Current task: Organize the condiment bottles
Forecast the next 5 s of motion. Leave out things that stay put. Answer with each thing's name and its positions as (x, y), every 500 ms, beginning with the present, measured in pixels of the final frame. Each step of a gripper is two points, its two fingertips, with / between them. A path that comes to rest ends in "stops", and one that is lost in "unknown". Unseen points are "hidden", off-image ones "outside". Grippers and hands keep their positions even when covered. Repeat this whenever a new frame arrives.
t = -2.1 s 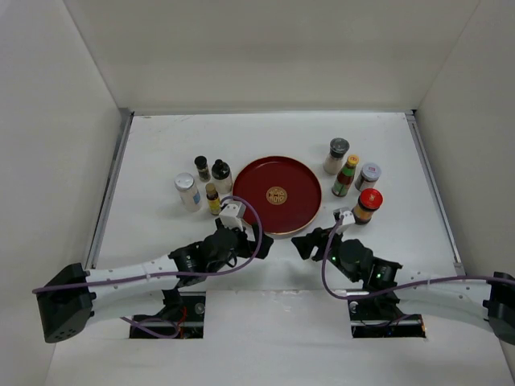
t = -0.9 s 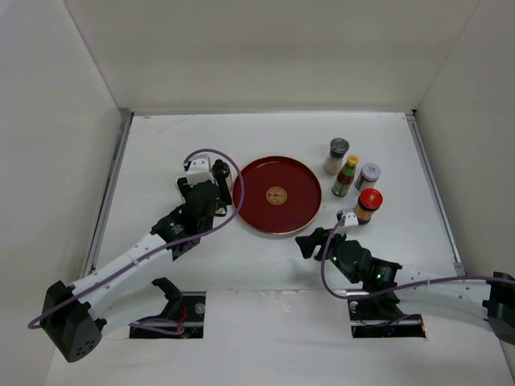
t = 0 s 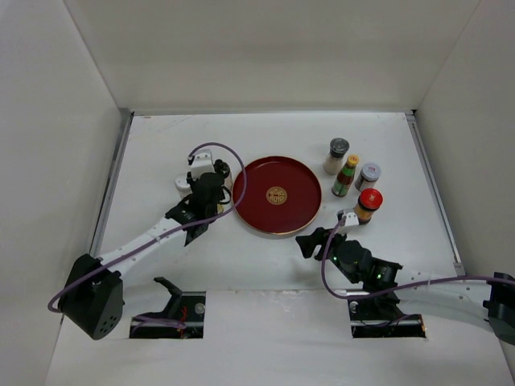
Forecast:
small yellow-label bottle: (218, 199) (242, 185) (267, 166) stops
robot's left gripper: (208, 184)/(214, 183) (238, 155)/(244, 154) (265, 144)/(271, 144) (258, 146)/(282, 146) (217, 151)/(241, 147) (213, 175)/(235, 171) (213, 167)/(230, 164) (220, 153)/(243, 149) (216, 148)/(237, 144) (219, 143)/(233, 140) (225, 136)/(241, 133)

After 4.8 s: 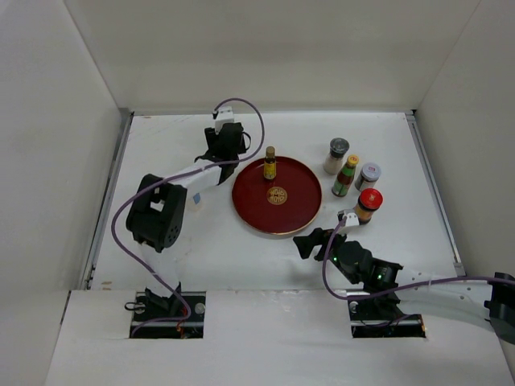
white shaker with silver lid and blue label: (188, 192) (188, 192) (188, 192) (188, 192) (188, 192) hidden hidden (241, 197) hidden (246, 194) (246, 194)
robot's left gripper: (221, 144)/(235, 141) (236, 151)/(253, 149) (246, 168)/(262, 167) (232, 166)/(256, 164) (168, 182)/(195, 170) (173, 191)/(197, 181) (180, 187)/(195, 181) (233, 185)/(249, 185) (237, 185)/(261, 185) (197, 166)/(221, 157) (189, 164)/(209, 156)

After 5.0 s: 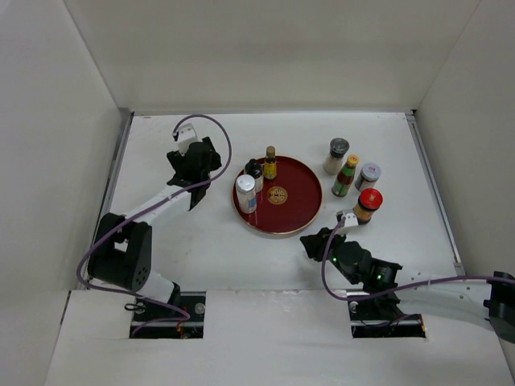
small dark spice jar with black cap: hidden hidden hidden (233, 142) hidden hidden hidden (268, 214) stops
robot's left gripper: (189, 164)/(209, 156) (195, 163)/(207, 158) (190, 159)/(199, 155) (240, 143)/(250, 142) (269, 186)/(280, 187) (267, 205)/(277, 207) (255, 204)/(282, 208) (244, 180)/(274, 185) (176, 199)/(200, 186) (184, 209)/(209, 196) (190, 208)/(213, 196)
robot's right gripper: (301, 237)/(307, 236) (299, 238)/(308, 237) (294, 239)/(313, 235) (295, 235)/(316, 232) (300, 232)/(321, 231) (300, 232)/(321, 231) (300, 232)/(321, 231) (309, 229)/(312, 228) (346, 182)/(373, 192) (359, 191)/(387, 202) (356, 192)/(379, 202)

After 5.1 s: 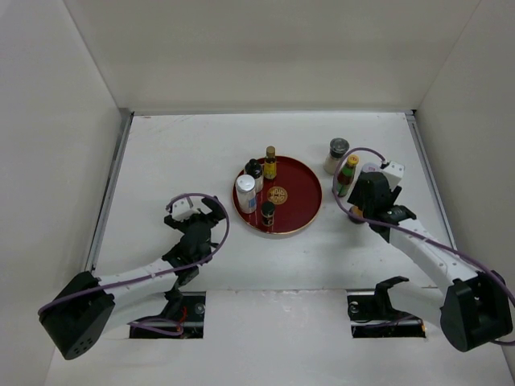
sauce jar with red lid: (362, 206) (341, 207) (289, 176) (278, 176) stops
green-label sauce bottle with yellow cap: (345, 176) (345, 176) (345, 176) (345, 176) (345, 176) (345, 176) (342, 176) (314, 159) (302, 162) stops
robot's right gripper: (357, 193)/(378, 202) (332, 195)/(355, 199) (280, 168)/(301, 168) (265, 163)/(290, 163) (331, 141)/(358, 150) (342, 154)/(364, 160) (344, 159)/(355, 161) (317, 141)/(328, 142) (299, 145)/(310, 145) (293, 136)/(319, 138) (332, 139)/(358, 146)

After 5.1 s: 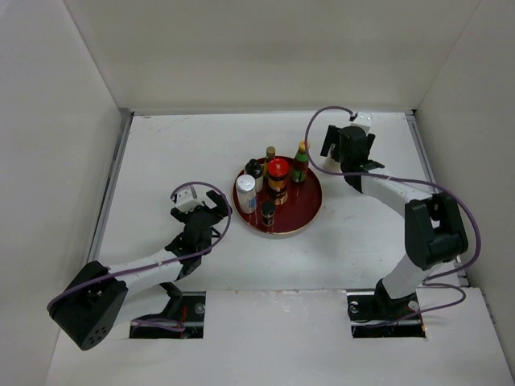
grinder jar with dark grey lid: (336, 156) (339, 159) (323, 178) (288, 200) stops
short jar with white lid: hidden (368, 178) hidden (368, 178) (368, 178) (368, 178) (368, 178) hidden hidden (309, 189) (309, 189)
robot's right gripper: (329, 143)/(355, 149) (331, 143)/(349, 147) (313, 159)/(333, 161) (277, 190)/(296, 188) (307, 162)/(334, 168) (363, 167)/(388, 180) (362, 171)/(379, 179) (319, 166)/(339, 169) (301, 184)/(320, 186) (305, 165)/(331, 170) (359, 177)/(380, 192)

